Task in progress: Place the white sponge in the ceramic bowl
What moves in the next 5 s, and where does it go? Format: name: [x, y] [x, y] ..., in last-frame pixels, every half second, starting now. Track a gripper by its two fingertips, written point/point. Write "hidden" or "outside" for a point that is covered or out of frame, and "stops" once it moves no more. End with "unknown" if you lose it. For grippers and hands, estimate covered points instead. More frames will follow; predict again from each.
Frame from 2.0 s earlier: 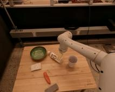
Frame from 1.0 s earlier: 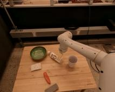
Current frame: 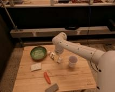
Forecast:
robot's right gripper: [62, 52]/[56, 61] [60, 54]/[55, 64] [58, 55]/[53, 66] [55, 56]/[51, 67] [51, 57]/[49, 69] [50, 58]/[48, 69] [47, 58]/[46, 70] [46, 58]/[45, 70] [44, 58]/[44, 70] [43, 59]/[44, 70] [41, 59]/[43, 70]

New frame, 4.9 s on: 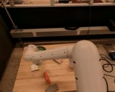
robot's right gripper: [42, 59]/[44, 70] [38, 62]/[41, 73] [40, 65]/[42, 76] [41, 63]/[43, 74] [42, 61]/[43, 72] [39, 60]/[41, 71] [39, 60]/[41, 71] [39, 60]/[41, 71] [39, 61]/[41, 71] [39, 62]/[40, 70] [39, 63]/[40, 70]

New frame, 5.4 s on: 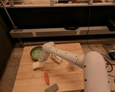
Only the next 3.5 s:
white sponge: [37, 65] [37, 63] [37, 61] [36, 59] [36, 56] [36, 52] [38, 50] [40, 50]
robot's right gripper: [39, 62]/[40, 65] [39, 59]/[41, 64] [39, 58]/[40, 60] [39, 57]/[40, 60] [38, 55]/[38, 57] [38, 51]/[38, 52] [43, 49]/[43, 50] [42, 47]/[43, 52]

